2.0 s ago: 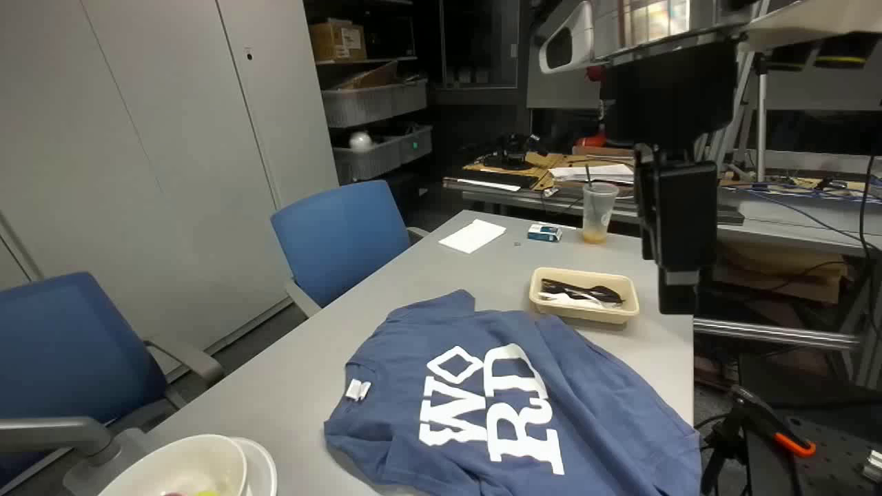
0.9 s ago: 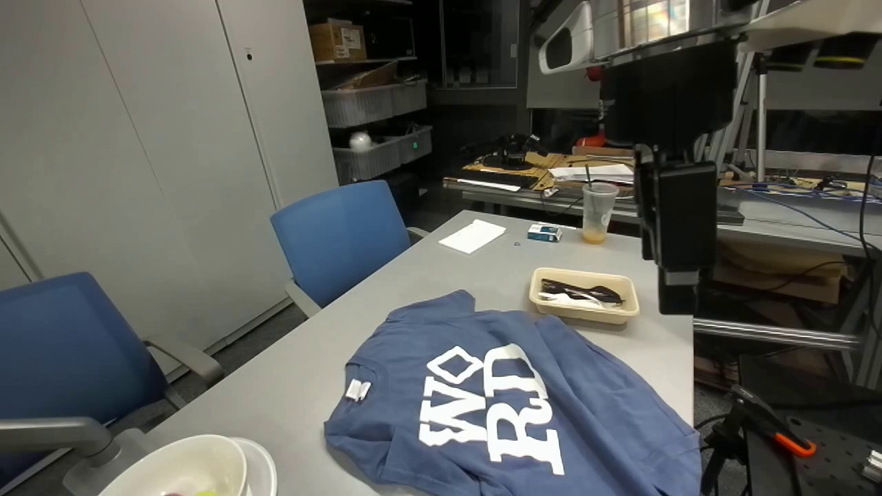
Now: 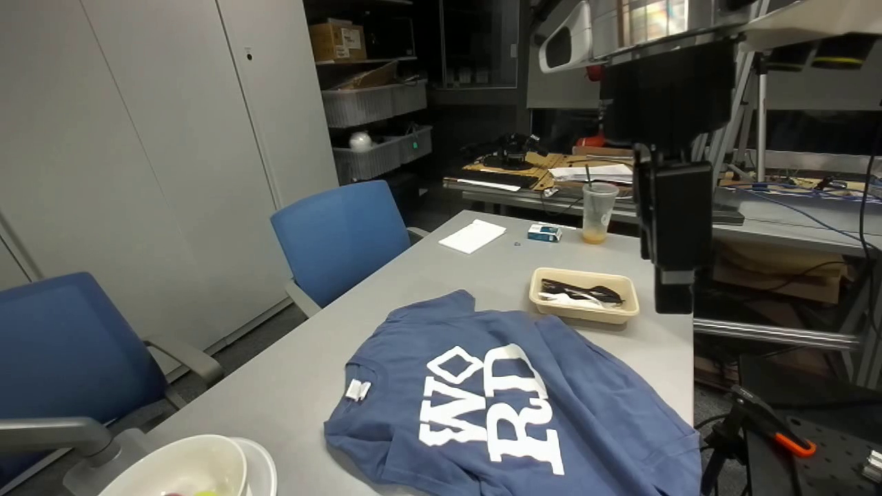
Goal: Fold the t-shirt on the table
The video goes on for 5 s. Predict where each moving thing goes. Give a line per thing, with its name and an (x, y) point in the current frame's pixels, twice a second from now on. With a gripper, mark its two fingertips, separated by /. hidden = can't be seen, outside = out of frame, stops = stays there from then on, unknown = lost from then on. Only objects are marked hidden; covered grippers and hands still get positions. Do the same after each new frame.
gripper: (654, 254)/(670, 303) (644, 254)/(649, 301) (645, 255)/(650, 303) (605, 152)/(591, 167) (561, 132)/(533, 139) (572, 156)/(544, 168) (634, 258)/(609, 285) (647, 287)/(622, 318) (654, 293)/(629, 324) (666, 298)/(635, 329) (659, 294)/(627, 324)

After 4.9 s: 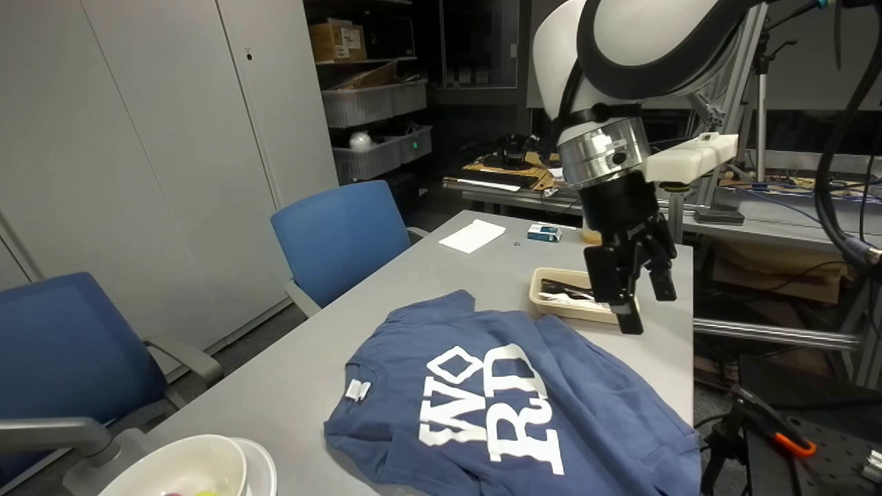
gripper: (666, 298)/(635, 330) (625, 224)/(583, 243) (643, 219)/(598, 240) (647, 237)/(604, 260) (752, 307)/(719, 349) (809, 327)/(776, 374) (818, 328)/(785, 377) (749, 342)/(708, 384) (721, 373)/(676, 414) (718, 415)/(674, 461) (715, 448)/(673, 490)

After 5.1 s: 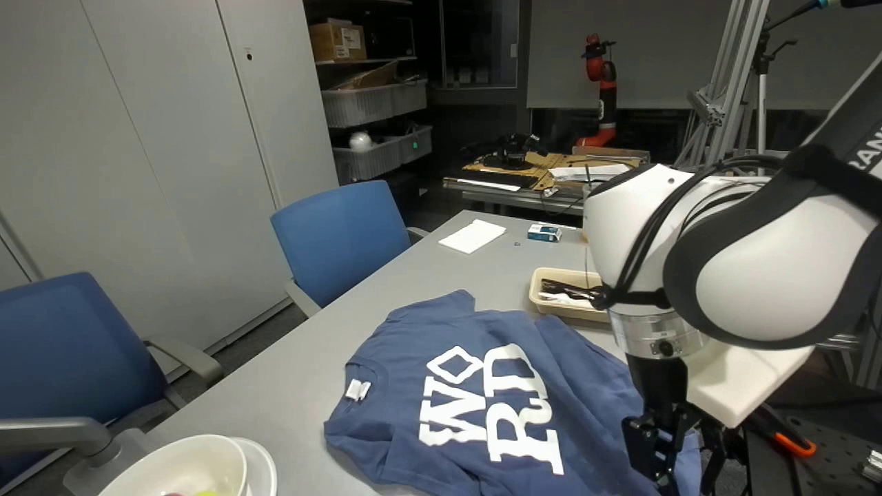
blue t-shirt with white print: (510, 402) (510, 402) (510, 402) (510, 402) (512, 401) (488, 398) (467, 395) (461, 394) (458, 392) (450, 390) (447, 394)
gripper: (714, 450)/(672, 492) (716, 469)/outside (714, 490)/outside (690, 495)/outside (707, 450)/(706, 452) (657, 404)/(656, 405) (555, 346)/(553, 347) (544, 339)/(542, 341) (518, 313)/(516, 315) (430, 294)/(428, 295) (376, 348)/(374, 349)

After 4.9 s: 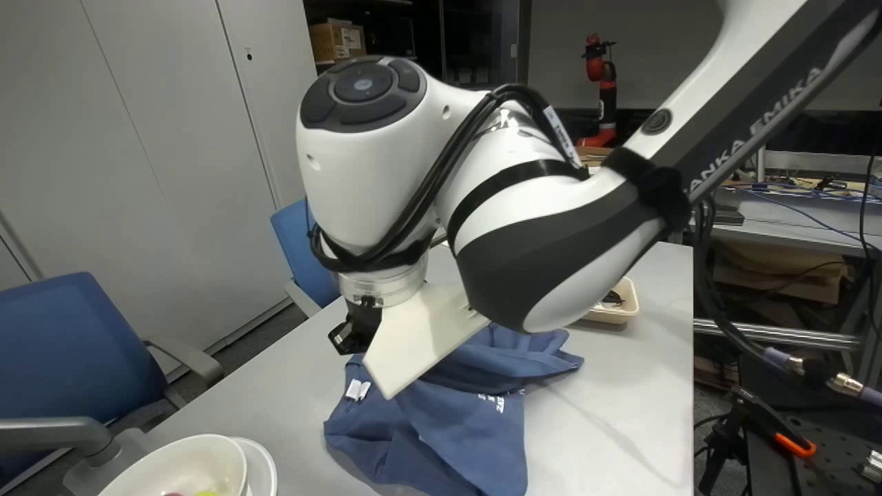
gripper: (387, 339)/(386, 340) (363, 343)/(346, 355) (363, 310)/(310, 342) (431, 268)/(383, 308) (510, 228)/(475, 267) (508, 234)/(475, 274) (539, 281)/(513, 325) (555, 306)/(545, 353) (557, 314)/(557, 360) (558, 310)/(556, 356) (557, 320)/(556, 367)

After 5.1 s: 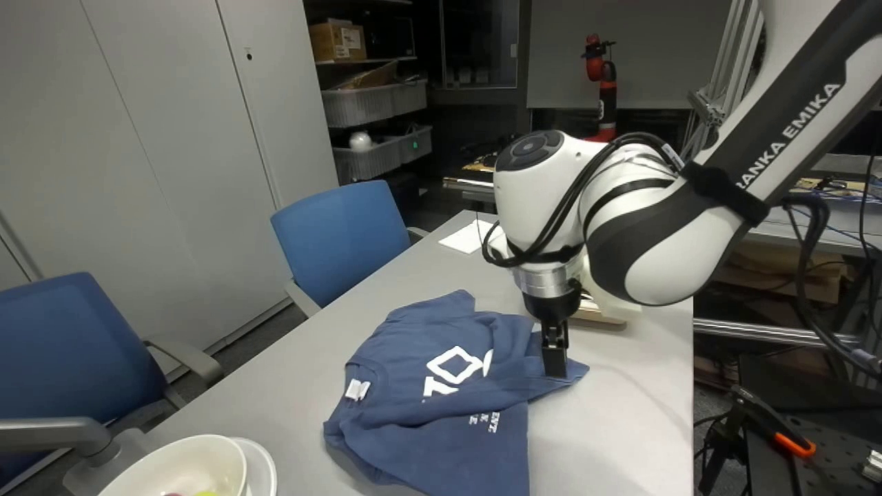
blue t-shirt with white print: (449, 394) (449, 394) (449, 394) (449, 394) (449, 394) (449, 394) (448, 394) (442, 394) (431, 394) stops
gripper: (559, 325)/(559, 372) (576, 354)/(579, 399) (574, 364)/(576, 407) (570, 371)/(572, 411) (570, 365)/(572, 402) (572, 360)/(572, 393) (570, 361)/(569, 386) (526, 348)/(525, 351) (515, 339)/(513, 348) (532, 333)/(527, 364) (536, 347)/(530, 371)

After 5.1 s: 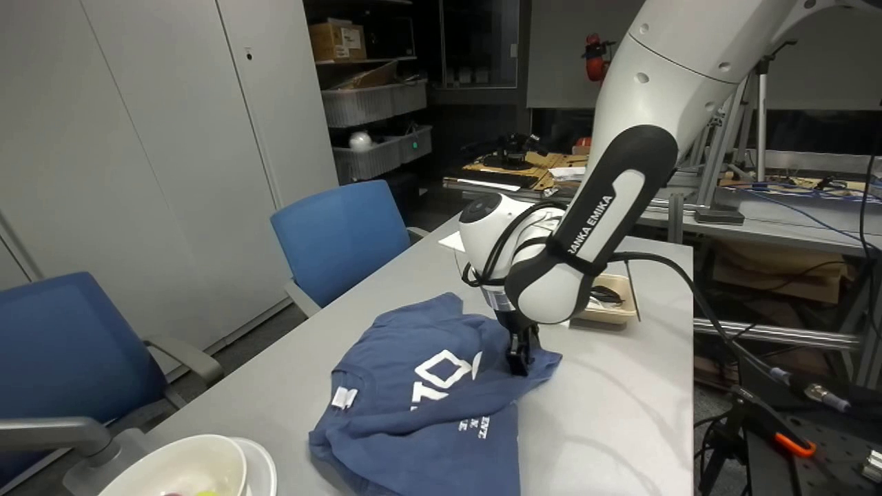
gripper: (536, 347)/(531, 366) (539, 354)/(538, 358) (544, 334)/(543, 338) (517, 306)/(516, 310) (465, 284)/(462, 286) (423, 267)/(420, 268) (418, 259)/(405, 262) (428, 257)/(390, 267) (452, 278)/(415, 303) (469, 277)/(434, 304) (471, 278)/(435, 303)

